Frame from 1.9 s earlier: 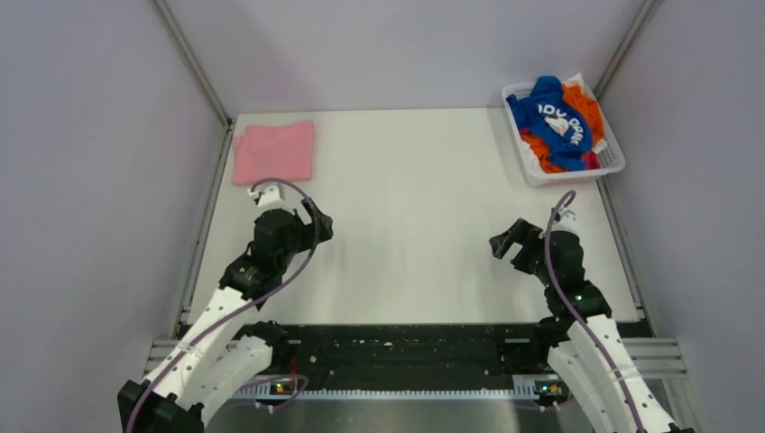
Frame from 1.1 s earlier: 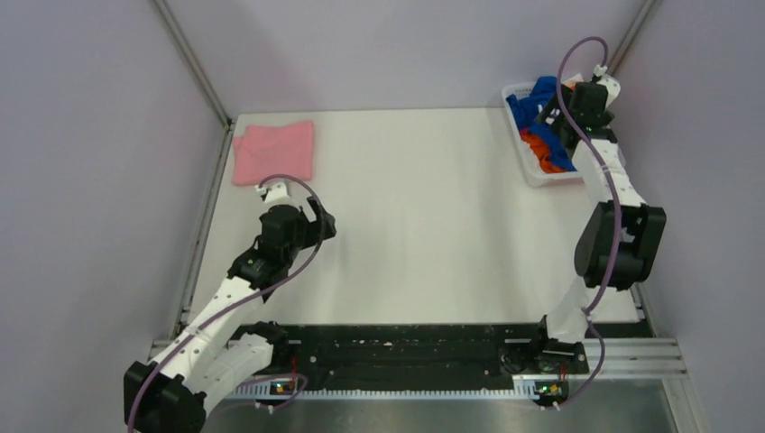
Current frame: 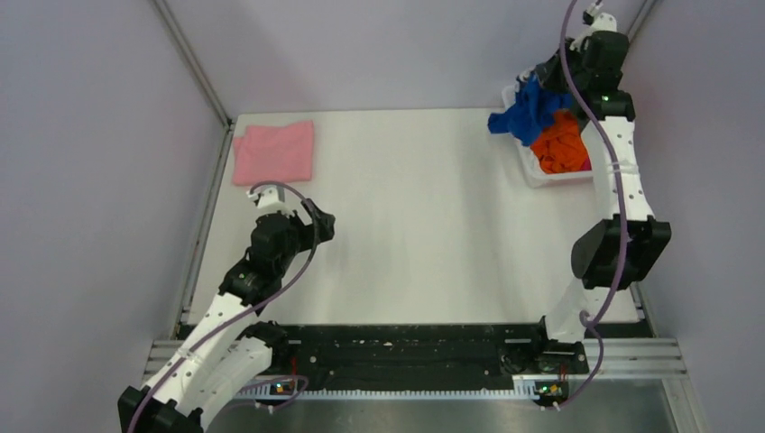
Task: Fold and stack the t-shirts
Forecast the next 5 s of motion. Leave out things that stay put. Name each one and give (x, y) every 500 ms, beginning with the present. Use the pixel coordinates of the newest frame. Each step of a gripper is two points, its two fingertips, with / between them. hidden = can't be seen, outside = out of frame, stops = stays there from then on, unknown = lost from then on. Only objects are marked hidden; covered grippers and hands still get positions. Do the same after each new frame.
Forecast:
blue printed t-shirt: (534, 108) (416, 127) (428, 198) (430, 213) (430, 213) (431, 213) (416, 221) (413, 216) (375, 193) (380, 205) (402, 212)
robot's left gripper: (302, 227)/(332, 216) (295, 232)/(324, 220) (296, 241)/(325, 227) (322, 240)/(351, 227) (336, 215)/(364, 204) (357, 212)/(357, 212) (336, 229)/(336, 229) (296, 177)/(296, 177) (166, 138)/(166, 138) (124, 143)/(124, 143) (239, 137)/(239, 137)
robot's right gripper: (537, 70)/(538, 70) (457, 62)/(458, 62) (480, 194)/(505, 195) (480, 221)/(513, 229) (455, 252)/(488, 255) (458, 248)/(481, 251) (478, 242)/(479, 242) (512, 176)/(512, 176) (570, 122)/(570, 122) (589, 108)/(590, 107) (515, 101)/(515, 101)

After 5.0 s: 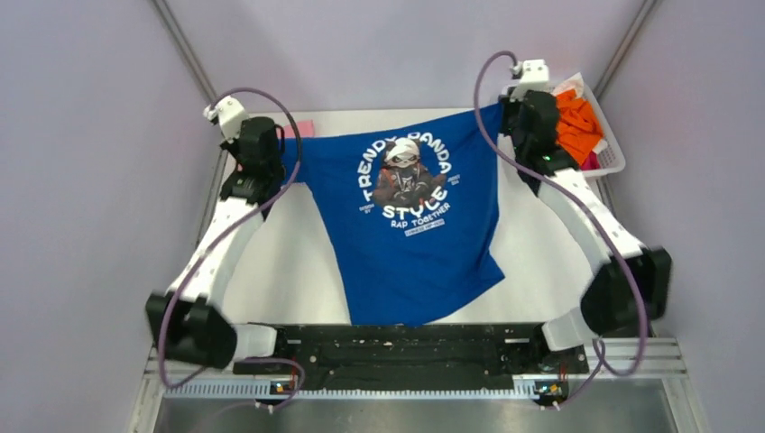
blue printed t-shirt: (404, 213) (389, 195) (391, 199) (390, 202) (412, 247) (410, 249) (409, 236) (401, 207) stops
robot's left gripper: (243, 143)/(243, 143) (260, 168)/(287, 148) (328, 179)/(354, 166) (348, 215)/(375, 203) (404, 297)/(435, 303) (356, 230)/(388, 223) (341, 206)/(368, 193) (338, 170)/(362, 155) (322, 216)/(353, 202) (300, 313)/(328, 299) (315, 309)/(322, 305)
robot's right gripper: (508, 105)/(508, 105) (457, 132)/(489, 129) (418, 210)/(448, 207) (427, 223)/(457, 225) (440, 204)/(470, 208) (449, 197)/(479, 199) (457, 184)/(487, 187) (448, 157)/(477, 157) (474, 175)/(508, 182) (490, 207)/(521, 221) (491, 210)/(522, 224)

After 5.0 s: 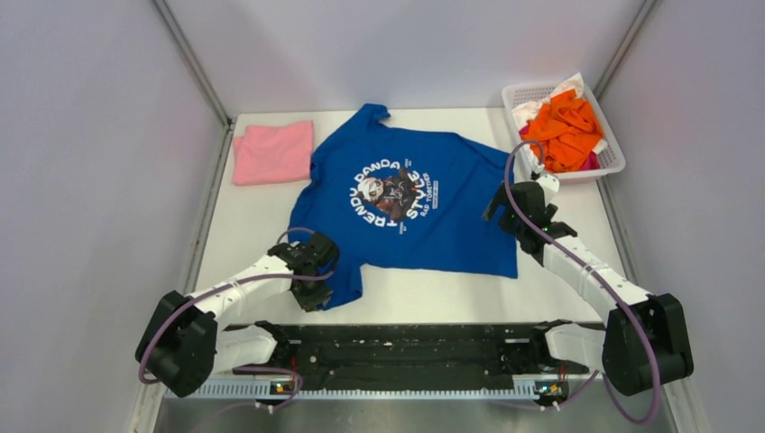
blue printed t-shirt: (400, 206) (400, 205) (403, 201) (404, 199) (406, 196) (393, 163) (349, 202) (386, 251) (402, 251) stops
robot's left gripper: (316, 308)/(321, 305) (320, 296)/(320, 296) (324, 259)/(324, 259) (327, 242)/(327, 242) (321, 229)/(321, 229) (275, 148)/(275, 148) (145, 117)/(145, 117) (160, 73)/(160, 73) (304, 92)/(304, 92) (324, 133)/(354, 130) (336, 163)/(364, 154)
robot's right gripper: (491, 210)/(522, 224) (493, 208)/(524, 224) (500, 251)/(530, 267) (506, 270)/(520, 278) (505, 256)/(505, 256) (546, 164)/(546, 164) (606, 138)/(606, 138) (616, 140)/(617, 140) (518, 167)/(519, 167) (485, 164)/(517, 174) (463, 184)/(492, 193)

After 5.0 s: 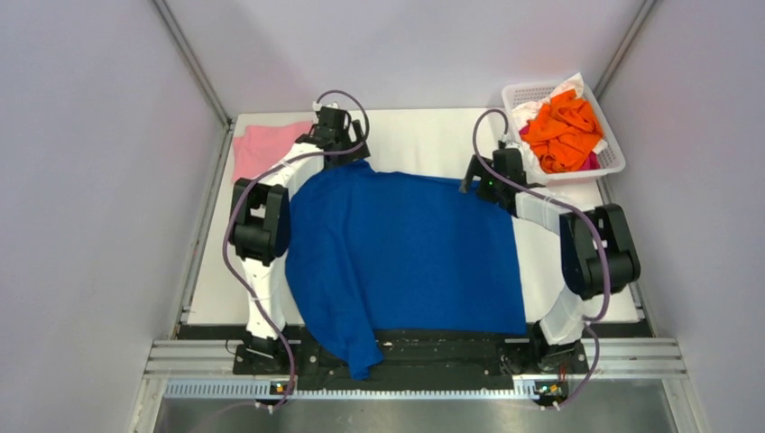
blue printed t-shirt: (400, 257) (403, 254) (403, 252) (403, 252) (403, 252) (403, 252) (401, 251) (401, 247) (399, 225) (398, 216) (398, 214)
robot's left gripper: (337, 164)/(365, 154) (352, 146)/(375, 134) (353, 133)/(376, 120) (339, 158)/(363, 144) (355, 145)/(375, 129) (359, 140)/(381, 126) (322, 177)/(351, 166) (327, 201)/(354, 190) (328, 175)/(354, 164) (333, 163)/(360, 154) (331, 241)/(364, 234)
robot's right gripper: (462, 185)/(491, 194) (457, 164)/(484, 173) (465, 153)/(493, 161) (460, 199)/(489, 207) (459, 200)/(488, 208) (464, 199)/(494, 207) (462, 207)/(494, 214) (460, 205)/(490, 213) (466, 179)/(496, 186) (470, 178)/(500, 186) (494, 199)/(523, 216)

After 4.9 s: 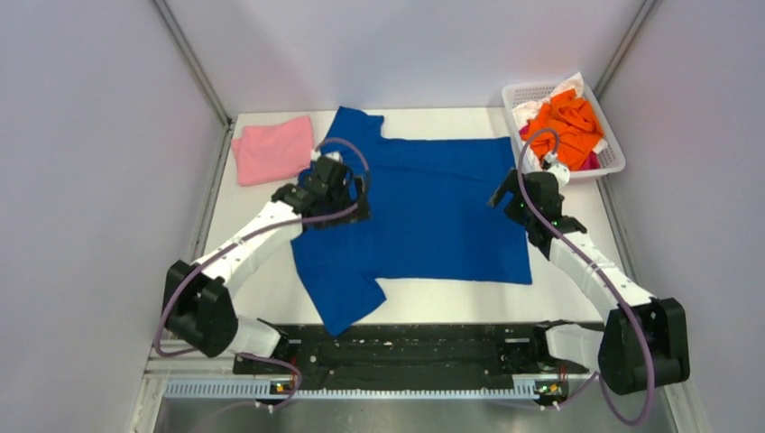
robot's left gripper: (335, 223)/(367, 216) (331, 251)/(361, 241) (324, 236)/(354, 226) (296, 293)/(325, 279) (307, 306)/(322, 298) (318, 301)/(318, 301) (322, 294)/(322, 294) (322, 296)/(322, 296) (321, 318)/(321, 318) (323, 333)/(323, 333) (350, 281)/(350, 281)
robot's right gripper: (494, 195)/(524, 211) (466, 213)/(494, 225) (461, 202)/(489, 214) (479, 197)/(508, 213) (481, 209)/(511, 225) (491, 214)/(520, 233) (513, 268)/(529, 280) (518, 270)/(518, 270) (520, 273)/(520, 273) (532, 282)/(533, 283) (523, 276)/(523, 276)

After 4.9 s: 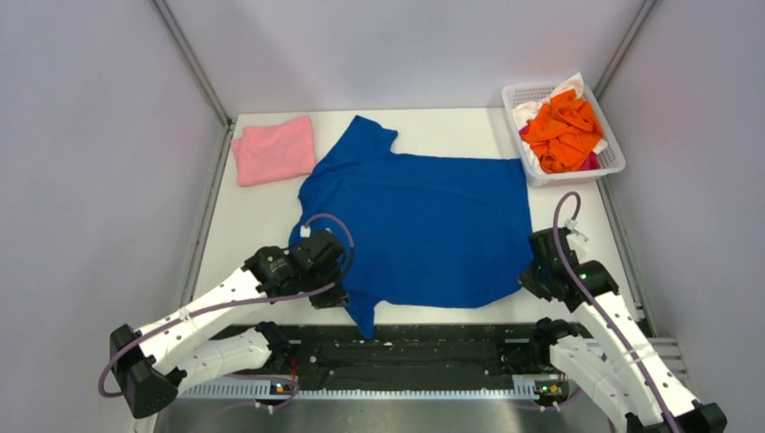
blue printed t-shirt: (408, 227) (408, 218) (408, 206) (408, 205) (408, 205) (402, 213) (395, 227) (391, 241) (393, 242) (398, 243) (400, 243)
robot's left gripper: (347, 303)/(347, 303) (338, 235)/(338, 235) (339, 194)/(339, 194) (339, 167)/(350, 167) (326, 185)/(356, 180) (332, 225)/(358, 214) (316, 266)/(342, 250) (312, 244)/(340, 229) (321, 161)/(350, 149) (316, 154)/(345, 143) (325, 157)/(348, 148)
robot's right gripper: (524, 281)/(524, 282) (527, 260)/(527, 260) (527, 242)/(527, 242) (524, 230)/(531, 236) (501, 209)/(530, 229) (455, 226)/(485, 237) (451, 247)/(481, 257) (463, 223)/(494, 236) (458, 218)/(487, 231) (462, 233)/(490, 247) (467, 229)/(496, 243)

